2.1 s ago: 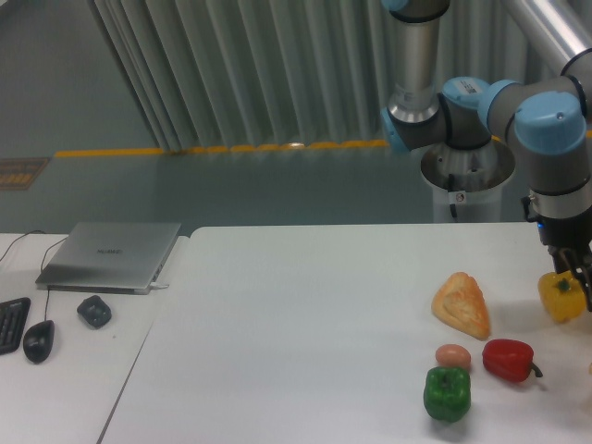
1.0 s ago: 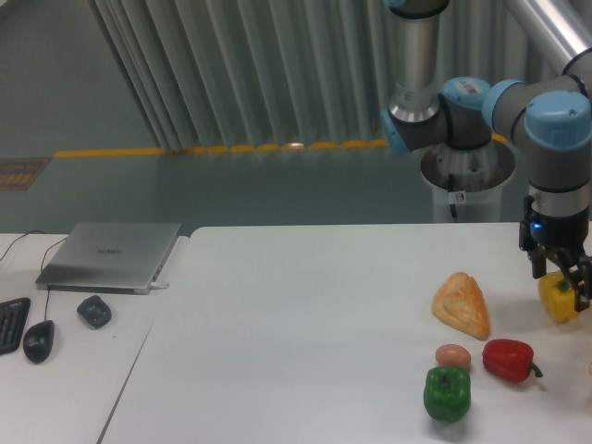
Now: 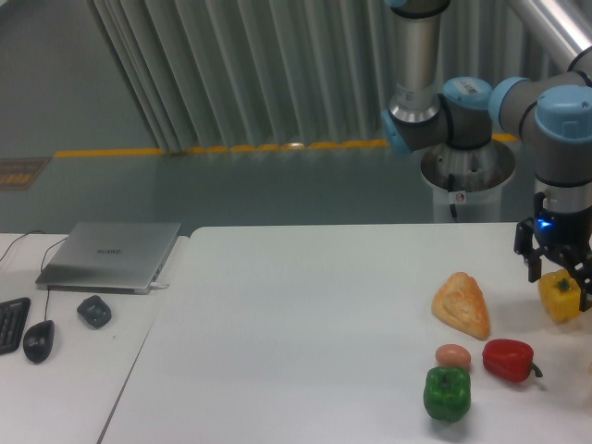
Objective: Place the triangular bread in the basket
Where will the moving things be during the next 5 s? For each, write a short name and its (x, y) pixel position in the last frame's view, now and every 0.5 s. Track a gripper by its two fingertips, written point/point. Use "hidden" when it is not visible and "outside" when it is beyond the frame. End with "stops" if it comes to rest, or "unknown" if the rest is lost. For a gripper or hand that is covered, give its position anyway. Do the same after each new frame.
gripper: (585, 306)/(536, 281) (580, 307)/(529, 283) (544, 310)/(498, 285) (490, 308)/(451, 279) (481, 310)/(446, 282) (478, 317)/(447, 286) (488, 320)/(459, 289) (486, 321)/(458, 291) (483, 322)/(461, 297) (477, 310)/(473, 304) (485, 302)/(480, 297)

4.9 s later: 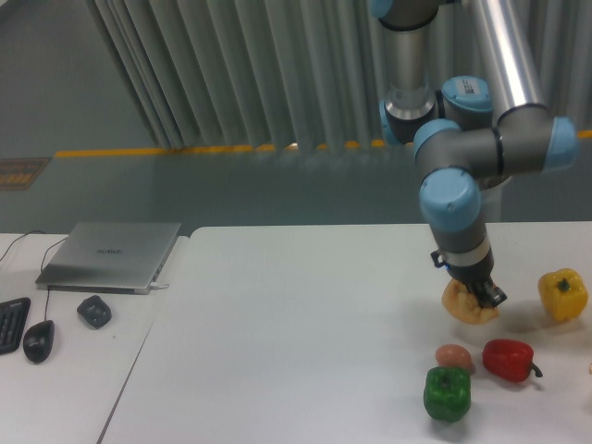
gripper: (483, 304)/(478, 299) (516, 288)/(509, 284) outside outside outside outside outside outside outside outside outside

